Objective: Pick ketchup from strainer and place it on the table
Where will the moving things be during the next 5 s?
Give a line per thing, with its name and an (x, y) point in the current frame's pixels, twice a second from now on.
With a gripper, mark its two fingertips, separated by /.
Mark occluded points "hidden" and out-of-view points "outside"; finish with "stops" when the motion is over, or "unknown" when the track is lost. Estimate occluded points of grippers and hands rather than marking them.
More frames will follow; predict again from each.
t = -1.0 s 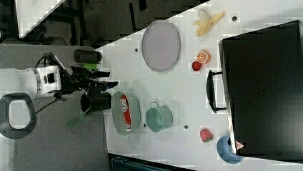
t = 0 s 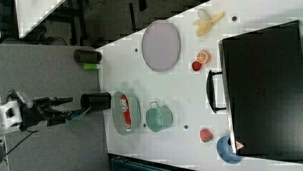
red ketchup bottle: (126, 111) (126, 111) (126, 111) (126, 111) (126, 111) (126, 111) (125, 111) (116, 110) (106, 109) (105, 102) (119, 86)
black robot gripper: (73, 100)/(83, 111) (79, 115)/(87, 119) (89, 122)/(96, 122) (105, 118)/(112, 118) (122, 114)/(127, 114) (125, 114)/(130, 114) (126, 114)/(129, 114) (117, 114)/(121, 114) (107, 113)/(111, 113) (107, 108)/(111, 108) (123, 94)/(127, 93)

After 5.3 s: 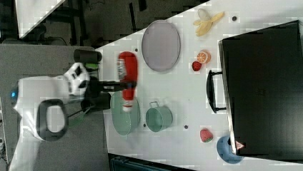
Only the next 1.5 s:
red ketchup bottle: (127, 77) (149, 83) (170, 88) (182, 91)
black robot gripper: (132, 85)/(136, 85) (150, 92)/(154, 91) (169, 98)/(173, 98) (179, 101)/(183, 102)

